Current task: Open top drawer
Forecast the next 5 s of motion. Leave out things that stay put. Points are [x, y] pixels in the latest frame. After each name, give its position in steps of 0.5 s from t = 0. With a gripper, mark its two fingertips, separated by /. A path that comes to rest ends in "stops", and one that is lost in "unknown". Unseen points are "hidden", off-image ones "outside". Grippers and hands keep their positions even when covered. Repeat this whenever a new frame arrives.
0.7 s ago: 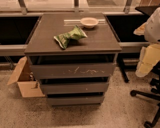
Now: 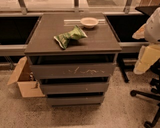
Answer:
robot gripper with yellow fingers: [133, 37]/[136, 73] [134, 33]/[139, 75] [123, 38]/[129, 79] [110, 49]/[119, 85] [103, 57]/[112, 88] [99, 61]/[108, 90] [98, 62]/[107, 89] [98, 61]/[108, 86] [98, 60]/[108, 84] [98, 61]/[106, 85] [98, 62]/[103, 83]

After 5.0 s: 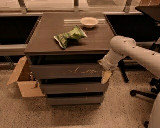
gray scratched drawer: [73, 65] [73, 68] [73, 71] [73, 71] [73, 71] [73, 71] [73, 71] [73, 72] [73, 76] [72, 80] [72, 80]
robot gripper with yellow fingers: [98, 62]/[103, 83] [97, 67]/[101, 80] [96, 72]/[98, 77] [96, 70]/[100, 79] [96, 65]/[103, 84] [95, 63]/[105, 89] [93, 68]/[103, 92] [92, 71]/[100, 93] [93, 79]/[98, 91] [95, 87]/[97, 91] [95, 87]/[97, 91]

